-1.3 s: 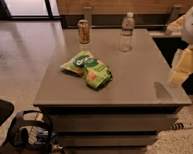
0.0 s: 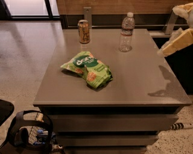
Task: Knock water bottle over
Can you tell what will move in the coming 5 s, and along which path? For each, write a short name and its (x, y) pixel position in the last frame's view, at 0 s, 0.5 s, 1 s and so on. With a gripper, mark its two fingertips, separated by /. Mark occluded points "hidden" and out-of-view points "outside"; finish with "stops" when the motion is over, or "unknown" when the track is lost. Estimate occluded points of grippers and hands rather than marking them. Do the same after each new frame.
robot gripper with yellow fingers: (159, 54)/(174, 10) (156, 49)/(173, 13) (153, 43)/(172, 17) (148, 39)/(168, 19) (141, 37)/(161, 19) (134, 35)/(154, 19) (127, 34)/(148, 18) (123, 33)/(143, 19) (122, 32)/(135, 22) (121, 31)/(129, 25) (120, 30)/(127, 24)

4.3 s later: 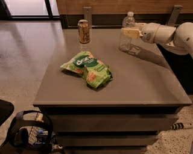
clear plastic water bottle: (127, 32) (126, 32) (125, 32) (128, 31) (136, 31) (143, 33) (142, 37) (139, 44) (133, 51) (127, 53) (127, 53)
robot gripper with yellow fingers: (122, 31)/(129, 25) (121, 30)/(128, 24) (119, 30)/(126, 24) (121, 30)/(127, 24) (128, 31)/(133, 25) (134, 34)/(137, 27) (133, 39)/(136, 32) (130, 46)/(132, 39) (122, 56)/(125, 48) (117, 58)/(121, 50) (117, 58)/(120, 50)

